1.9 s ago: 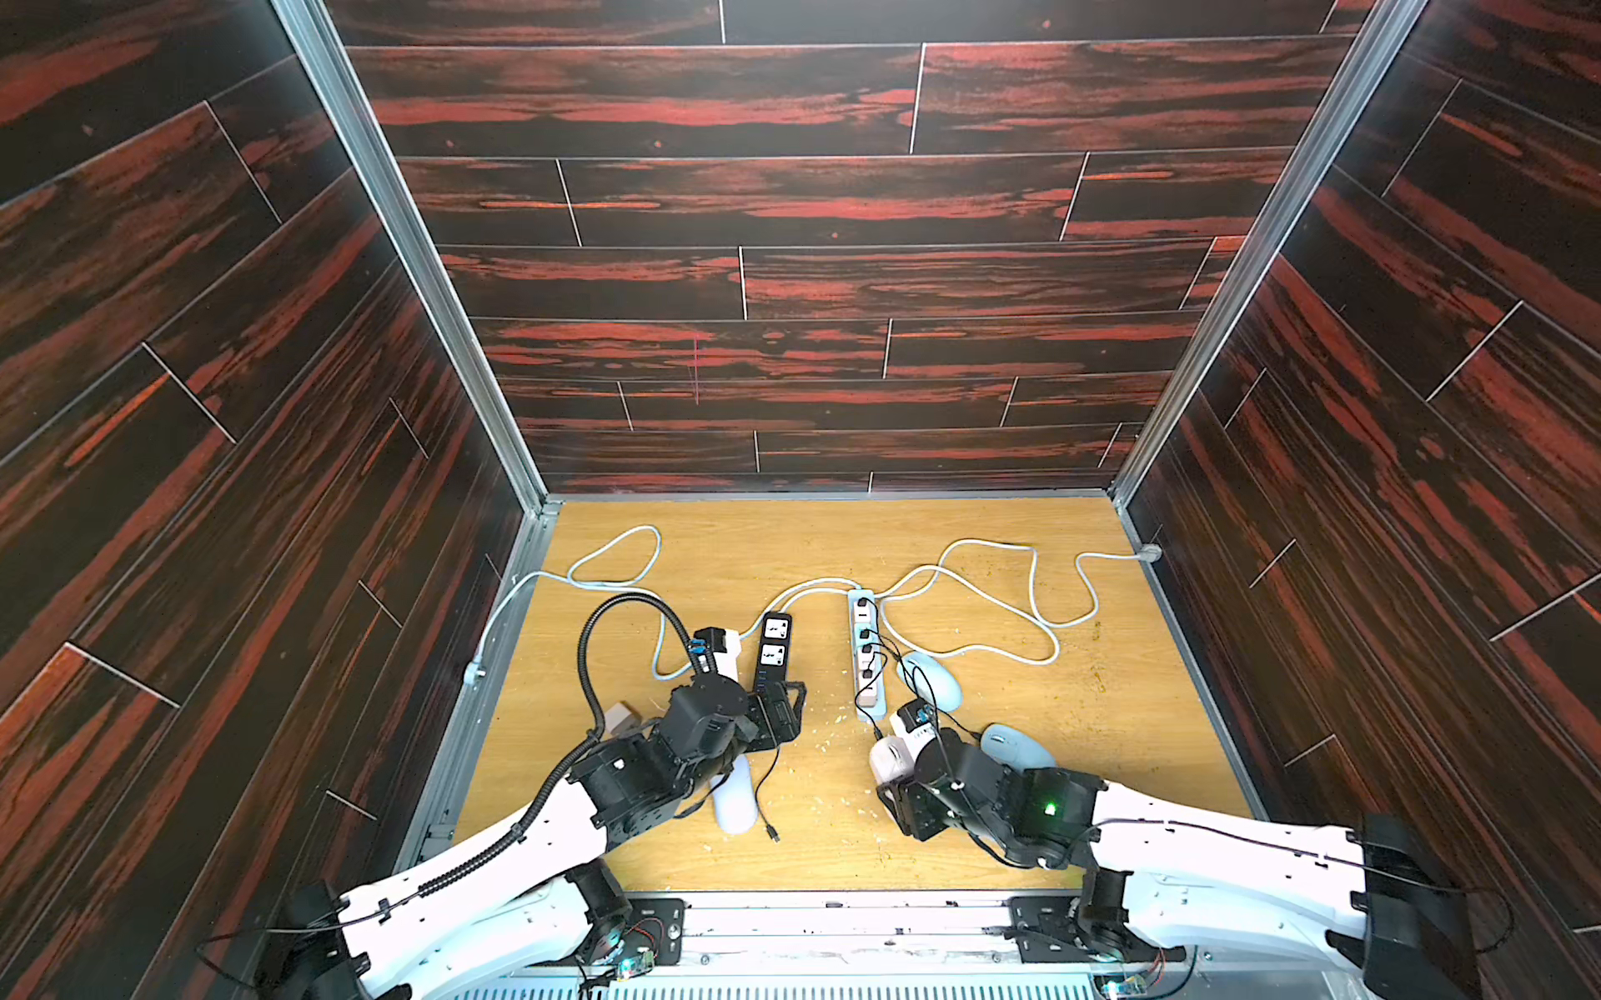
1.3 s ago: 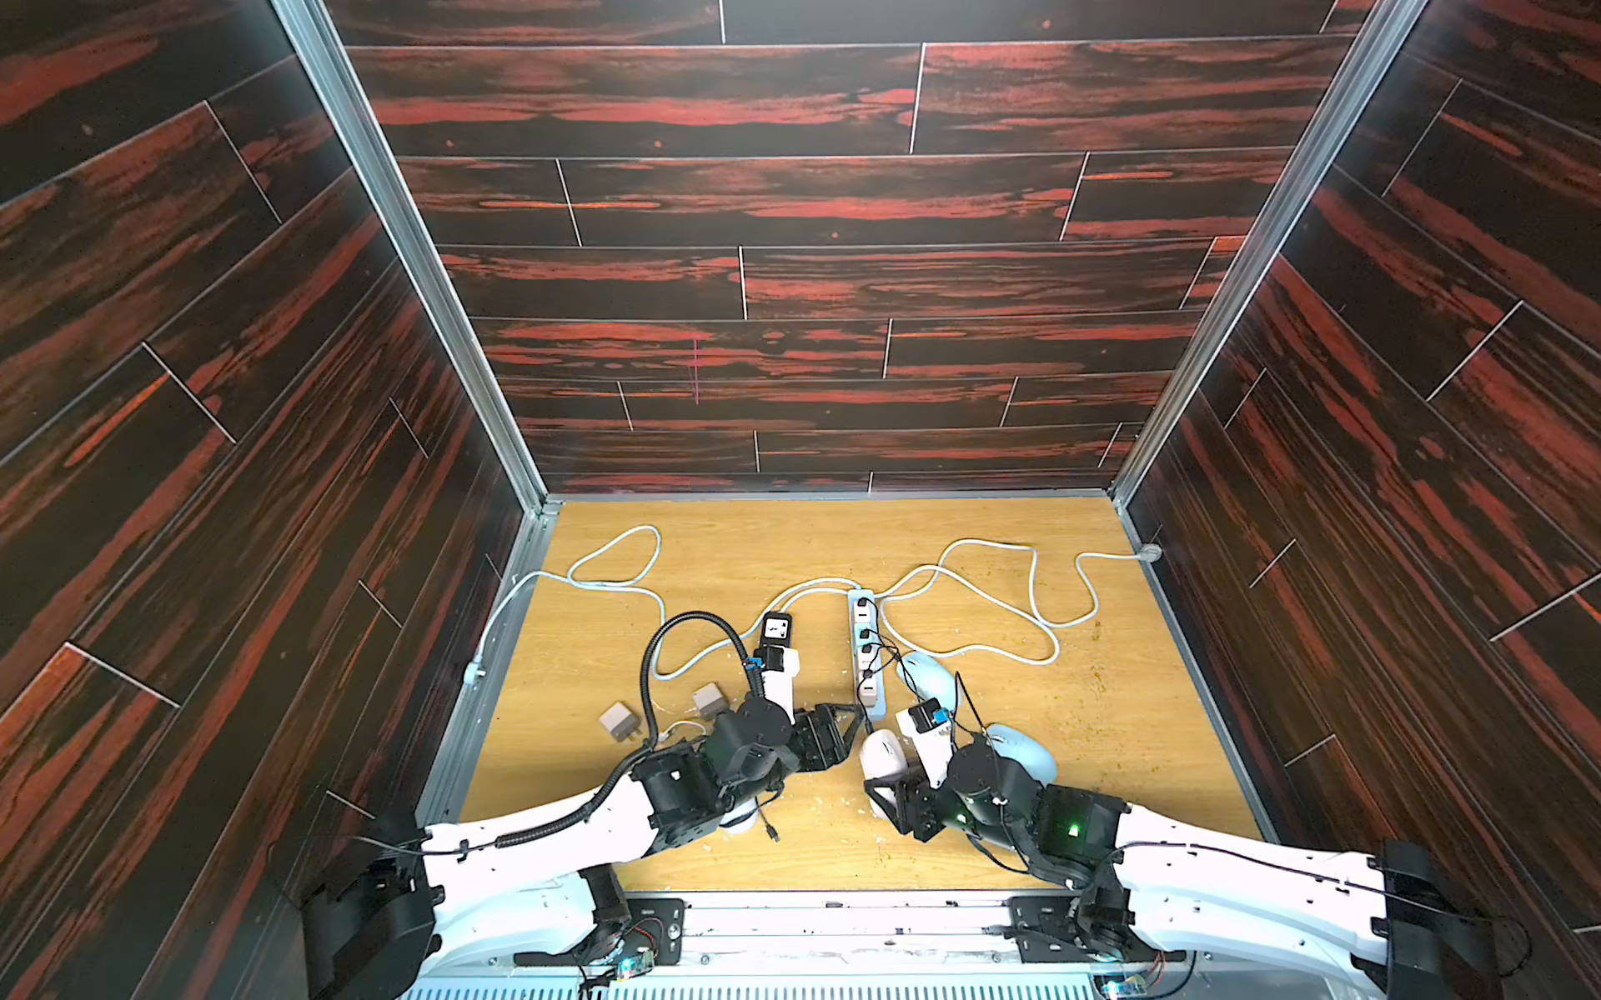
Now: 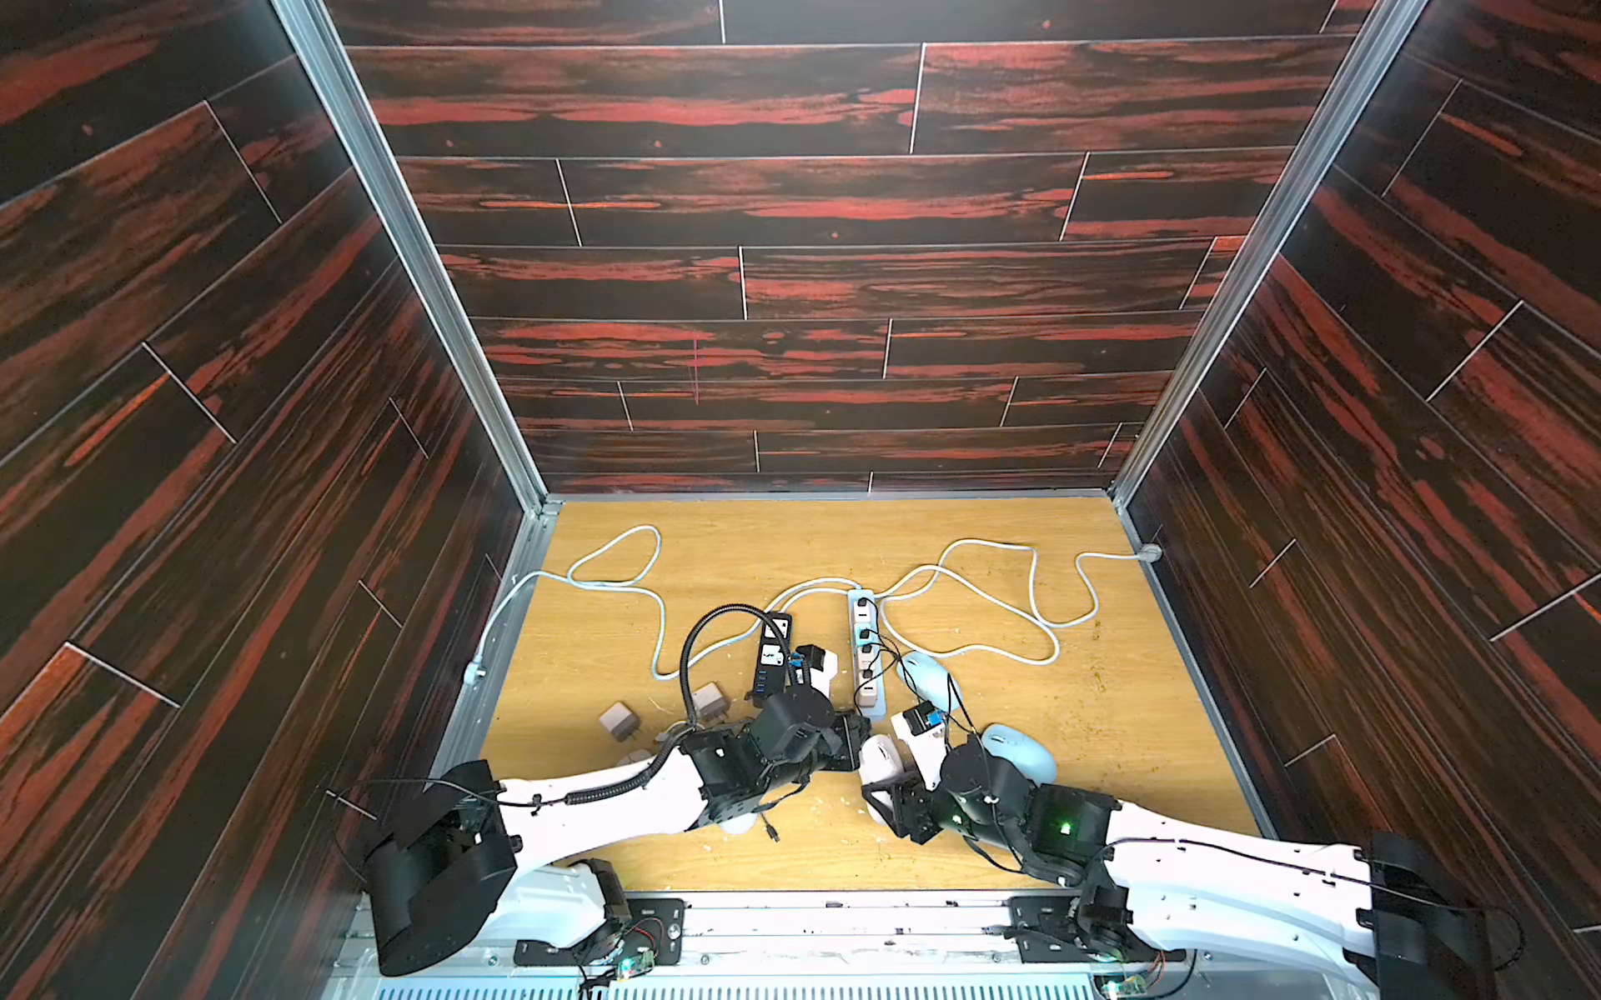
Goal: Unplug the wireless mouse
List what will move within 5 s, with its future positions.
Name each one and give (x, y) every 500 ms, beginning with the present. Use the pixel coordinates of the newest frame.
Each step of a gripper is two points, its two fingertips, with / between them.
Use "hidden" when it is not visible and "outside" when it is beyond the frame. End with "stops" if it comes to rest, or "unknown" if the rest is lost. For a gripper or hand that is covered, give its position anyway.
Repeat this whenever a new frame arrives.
pink wireless mouse: (881, 765) (876, 765) (859, 779) (841, 791) (819, 796) (809, 797) stops
black USB cable: (863, 685) (861, 682) (848, 663) (836, 647) (825, 644) (822, 646) (826, 651) (828, 655) (824, 669) stops
robot's left gripper: (866, 726)/(869, 725) (857, 724)/(861, 723) (841, 692)/(844, 692) (832, 682)/(835, 681) (809, 675)/(811, 674) (806, 679)/(809, 678) (803, 687)/(805, 686) (796, 707)/(799, 706) (794, 725)/(797, 724) stops
robot's right gripper: (863, 791)/(891, 775) (858, 793)/(885, 777) (859, 817)/(887, 801) (814, 808)/(848, 802) (804, 802)/(838, 801) (793, 798)/(829, 798) (812, 789)/(851, 789) (872, 750)/(913, 740) (879, 696)/(906, 698) (860, 688)/(890, 690) (855, 680)/(883, 681)

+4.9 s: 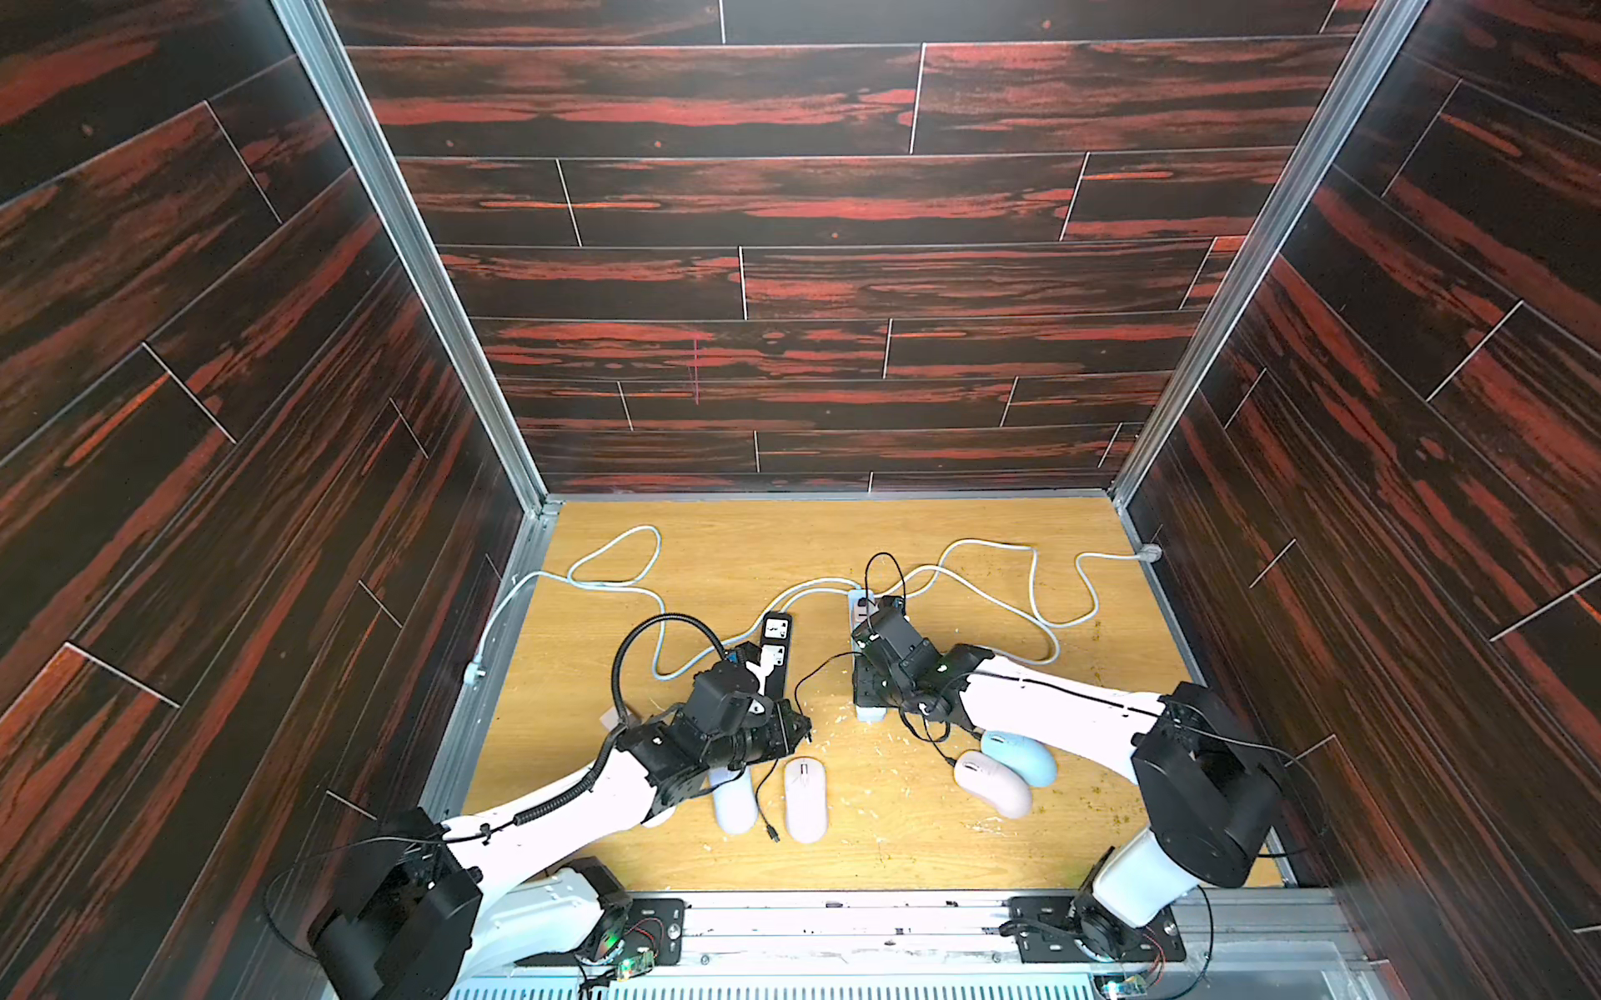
black USB cable: (821, 667) (821, 665) (823, 657) (830, 655) (836, 652) (843, 650) (848, 648) (850, 647) (888, 670) (912, 677) (929, 684)
robot's left gripper: (807, 725)/(809, 725) (807, 725)/(809, 725) (809, 719)/(824, 717) (814, 709)/(833, 707) (821, 710)/(849, 704) (836, 712)/(863, 704) (852, 709)/(870, 702) (855, 705)/(867, 700) (848, 701)/(859, 695) (850, 690)/(862, 684) (832, 670)/(858, 660)
robot's right gripper: (855, 678)/(883, 679) (857, 682)/(877, 683) (859, 682)/(875, 683) (861, 678)/(877, 679) (855, 675)/(871, 677) (853, 670)/(869, 673) (855, 668)/(871, 672) (858, 666)/(873, 671) (869, 673)/(883, 678) (892, 658)/(907, 662) (914, 658)/(930, 659)

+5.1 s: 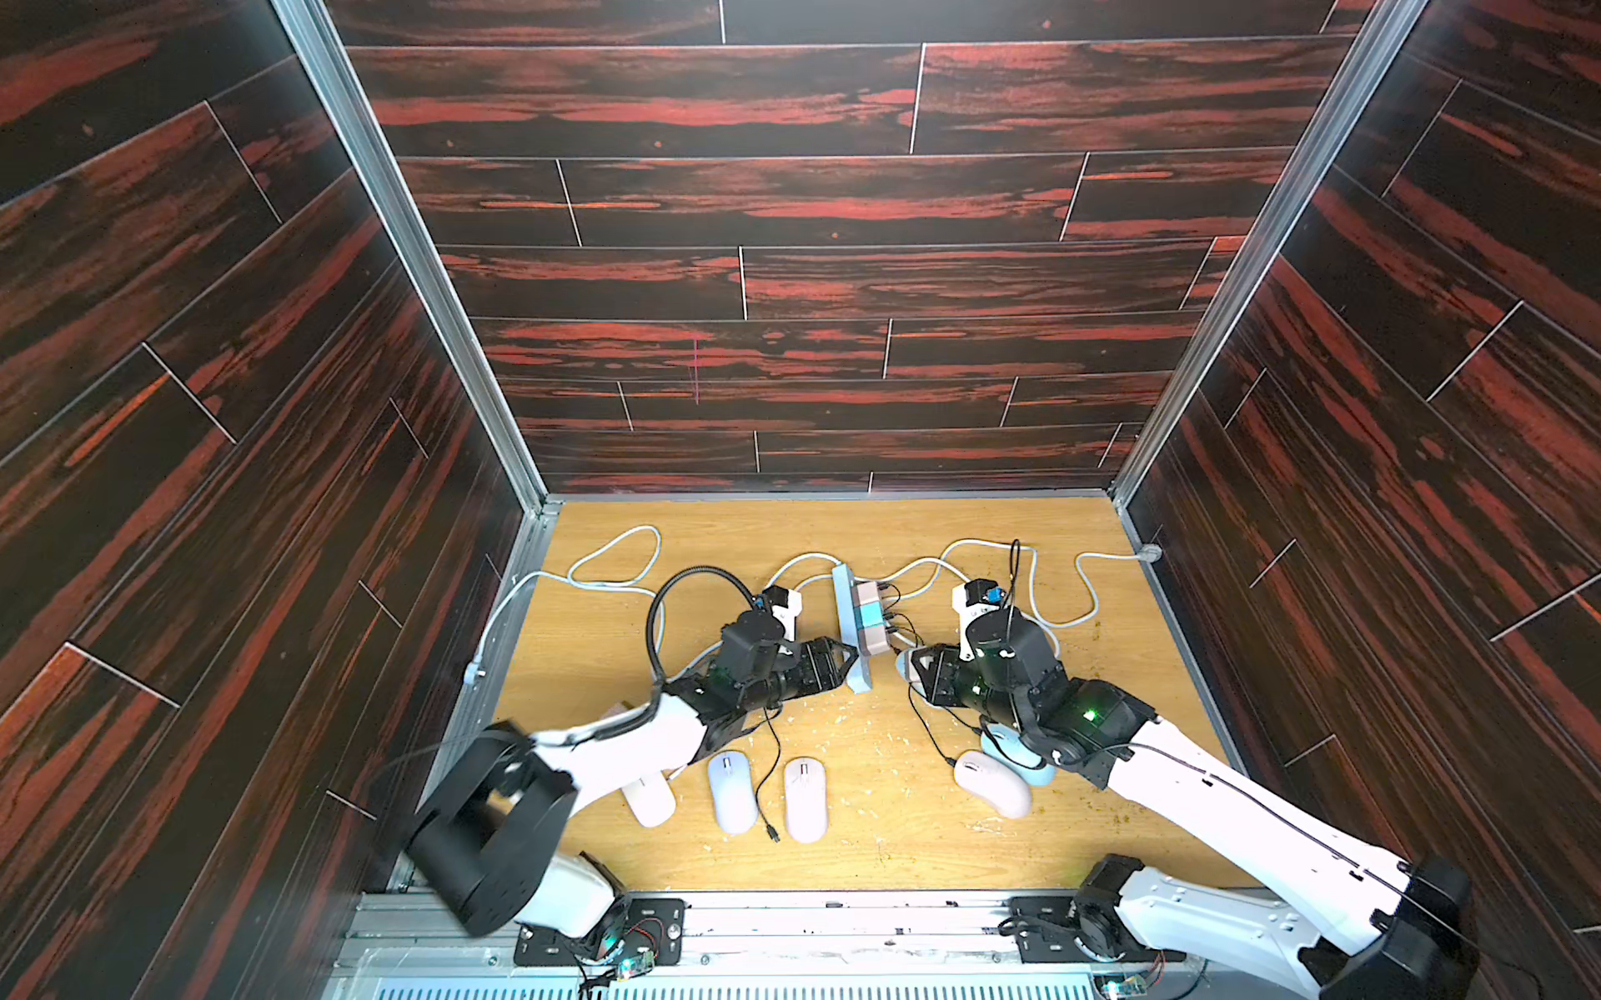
pink USB charger: (910, 667) (896, 660) (866, 681) (861, 687) stops
robot's left gripper: (827, 663)/(857, 654) (786, 645)/(844, 670) (804, 652)/(842, 703) (827, 648)/(857, 699) (838, 661)/(861, 708) stops
robot's right gripper: (913, 657)/(929, 659) (893, 649)/(907, 650) (857, 675)/(868, 674) (850, 681)/(862, 680) (841, 680)/(852, 679) (836, 680)/(847, 680) (835, 680)/(846, 679) (844, 667)/(870, 664) (848, 668)/(865, 666) stops

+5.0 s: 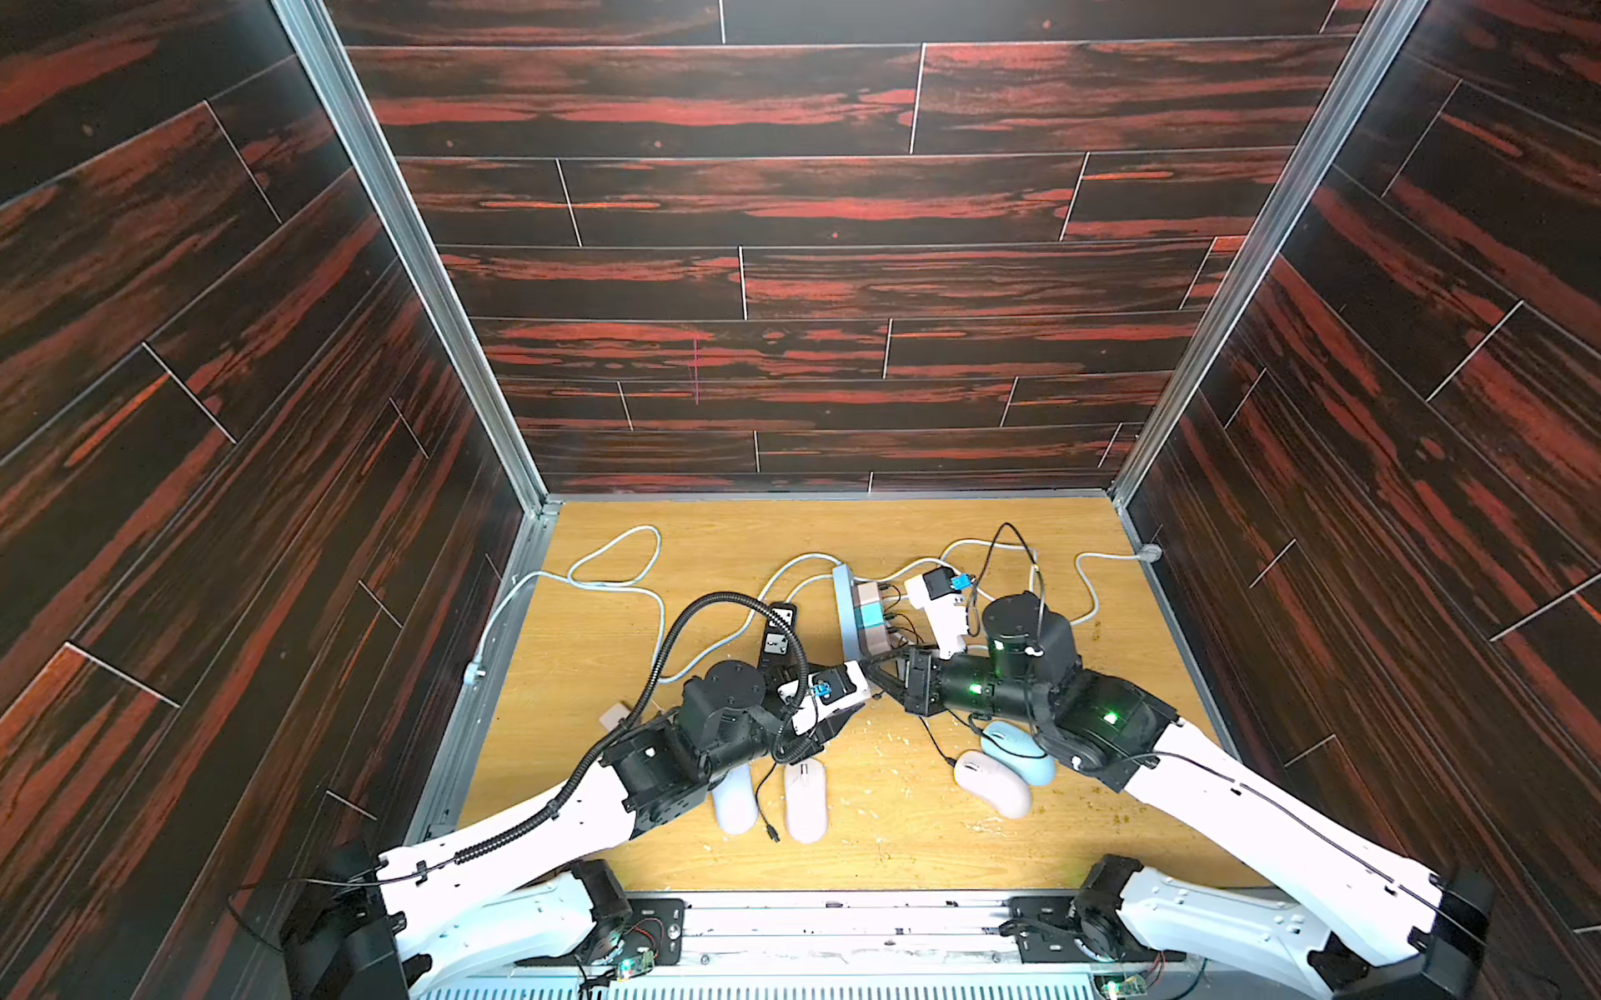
black USB cable: (921, 702) (925, 700) (863, 787) (853, 845) (853, 822) (849, 806) (846, 786) (839, 771) stops
robot's left gripper: (845, 672)/(860, 703) (831, 678)/(847, 708) (745, 649)/(773, 664) (731, 651)/(760, 664) (732, 653)/(761, 665) (728, 654)/(757, 665) (726, 660)/(756, 670) (725, 672)/(753, 678) (702, 684)/(732, 683) (668, 687)/(697, 681) (673, 694)/(702, 688)
robot's right gripper: (861, 665)/(866, 664) (882, 650)/(888, 649) (812, 755)/(820, 753) (797, 829)/(806, 828) (807, 796)/(815, 795) (808, 809)/(816, 809) (808, 755)/(815, 757) (807, 723)/(830, 732) (822, 713)/(842, 710) (825, 728)/(847, 717) (838, 729)/(840, 728)

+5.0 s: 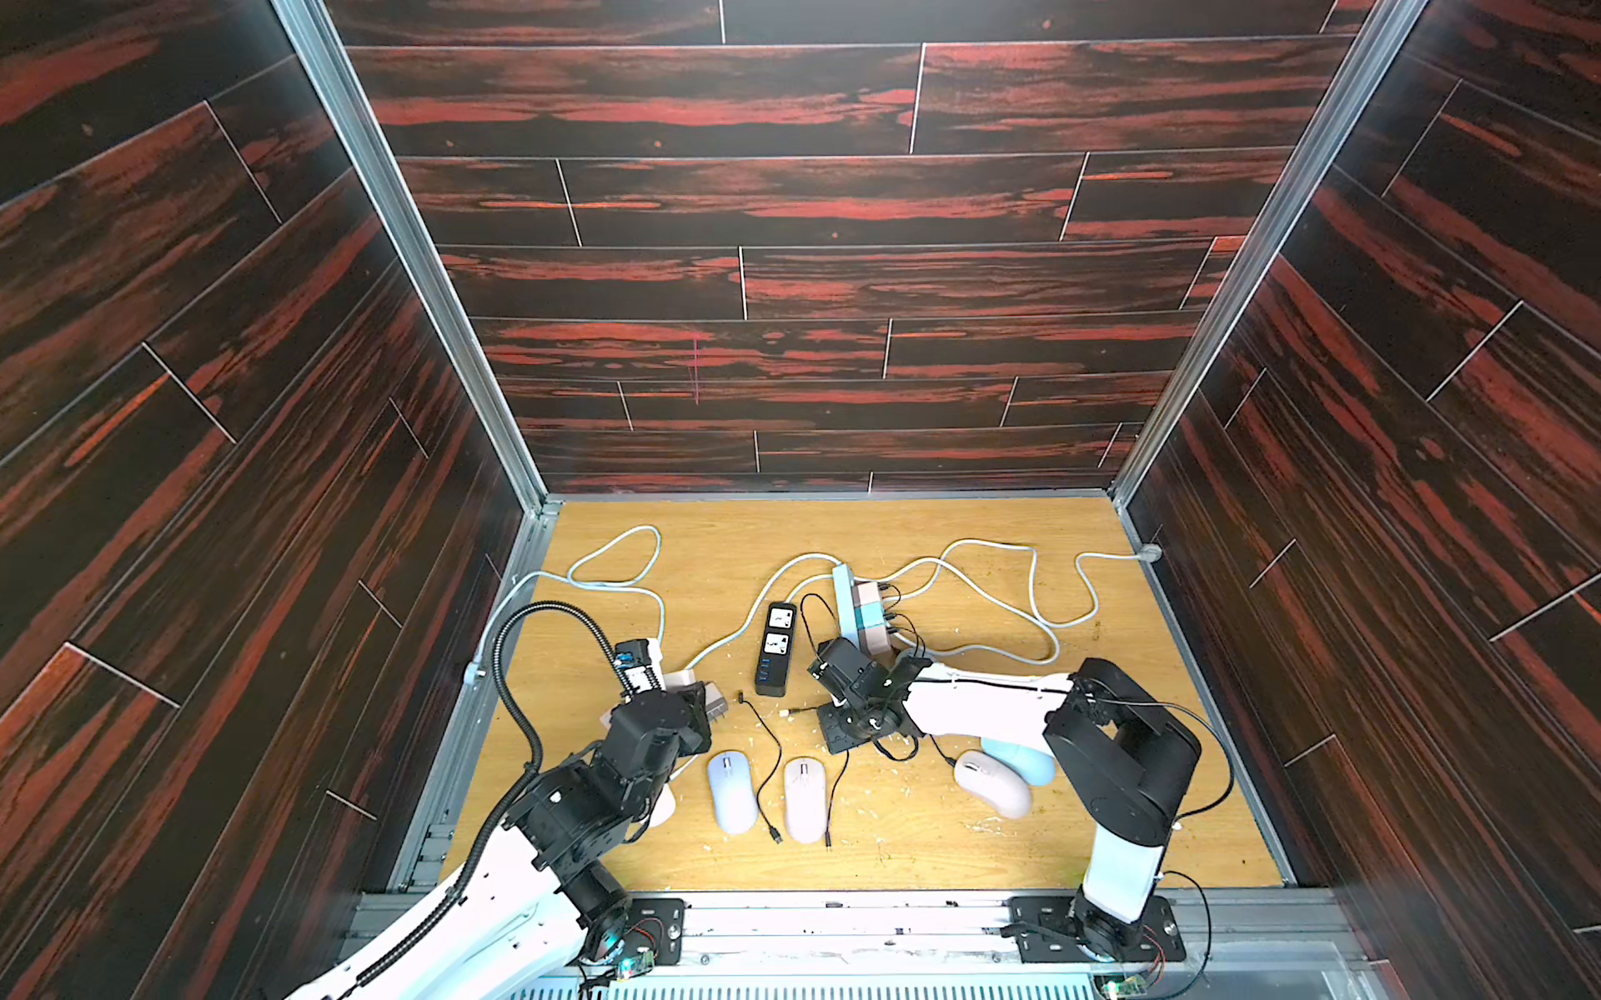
pink wireless mouse: (993, 782) (993, 782) (993, 782) (993, 782) (993, 782) (993, 782) (993, 782) (993, 782) (983, 794) (971, 808) (958, 822)
robot's left gripper: (673, 694)/(702, 688) (715, 699)/(742, 695) (768, 717)/(795, 715) (784, 719)/(811, 716) (784, 732)/(811, 729) (777, 730)/(817, 725) (761, 686)/(820, 679) (743, 714)/(806, 710) (739, 712)/(800, 710) (751, 710)/(810, 710) (761, 706)/(819, 708)
robot's right gripper: (838, 729)/(840, 728) (859, 743)/(862, 742) (852, 715)/(879, 715) (891, 726)/(917, 727) (900, 727)/(925, 728) (904, 725)/(925, 726) (930, 723)/(963, 725) (945, 754)/(1009, 765) (935, 761)/(995, 773) (929, 808)/(985, 802) (934, 829)/(979, 821)

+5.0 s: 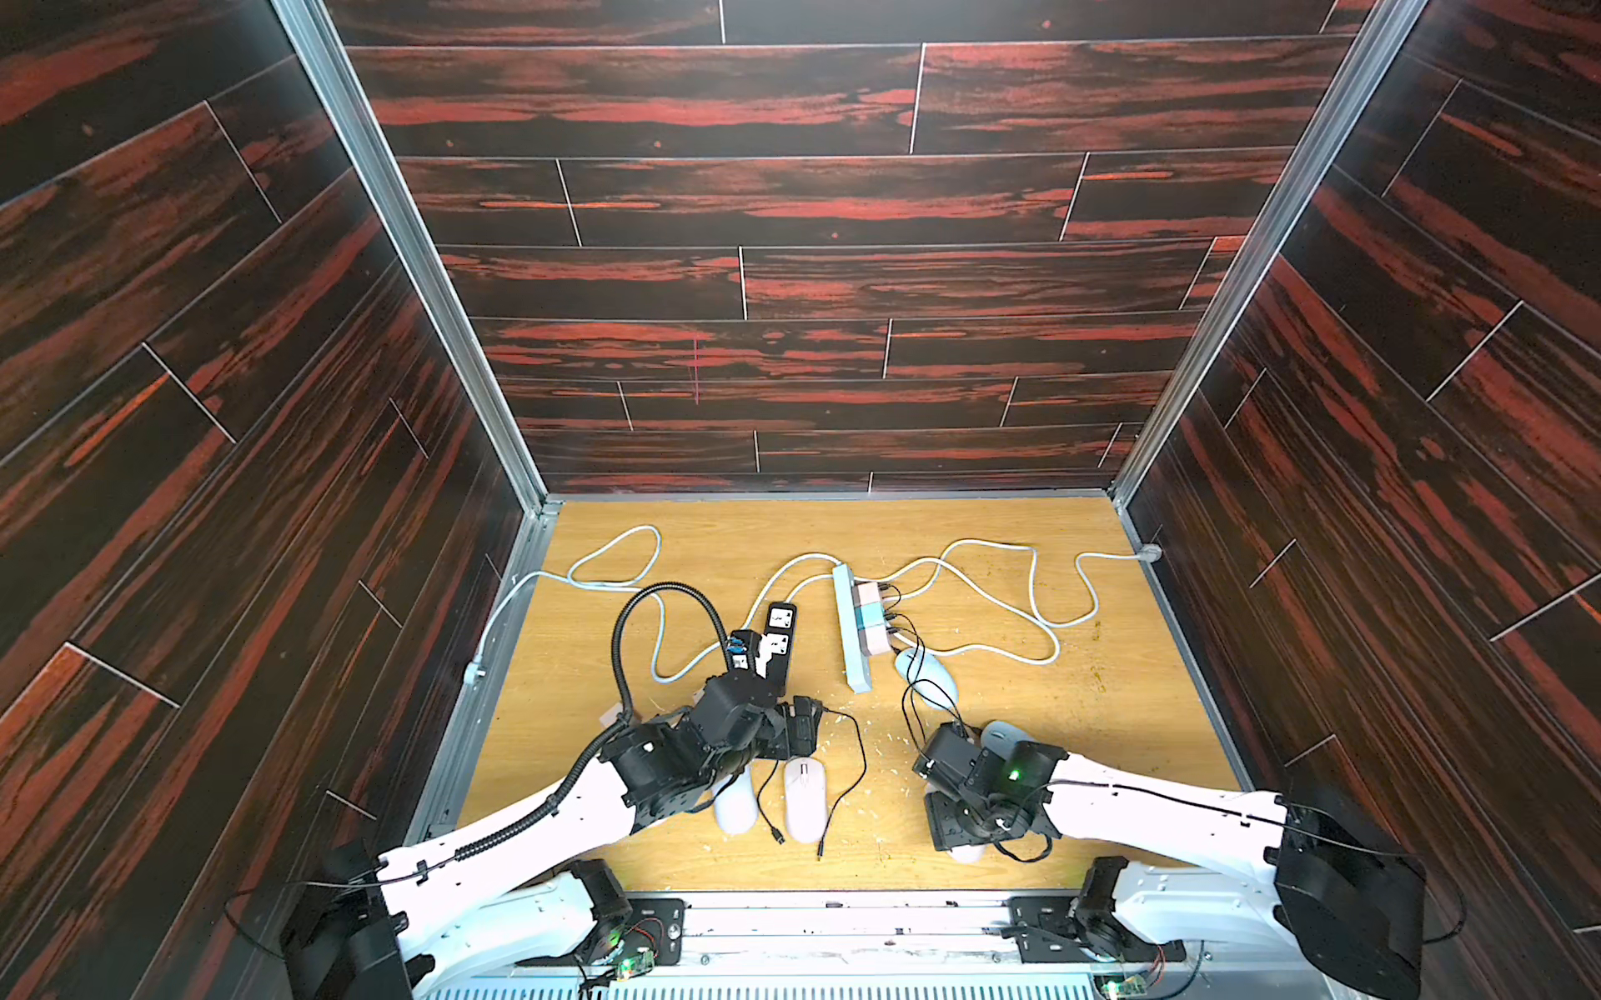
pink wireless mouse: (958, 822) (948, 820) (931, 800) (908, 763) (900, 760) (892, 758) (891, 757) (891, 757) (891, 772) (898, 794) (906, 805)
black USB cable: (908, 697) (898, 697) (906, 688) (901, 673) (898, 668) (896, 663) (896, 662) (896, 662) (894, 654) (890, 643) (888, 640)
robot's left gripper: (761, 706)/(819, 708) (755, 689)/(813, 690) (757, 682)/(811, 680) (813, 690)/(849, 684) (857, 695)/(890, 691) (858, 702)/(886, 702) (867, 695)/(883, 695) (876, 697)/(877, 697) (875, 687)/(876, 687) (858, 648)/(860, 648) (850, 660)/(851, 659)
robot's right gripper: (934, 829)/(979, 821) (928, 831)/(966, 822) (916, 803)/(952, 794) (895, 784)/(928, 770) (880, 783)/(910, 765) (875, 781)/(904, 763) (875, 784)/(903, 766) (876, 785)/(905, 767) (875, 786)/(904, 770) (891, 811)/(925, 801) (884, 807)/(922, 806)

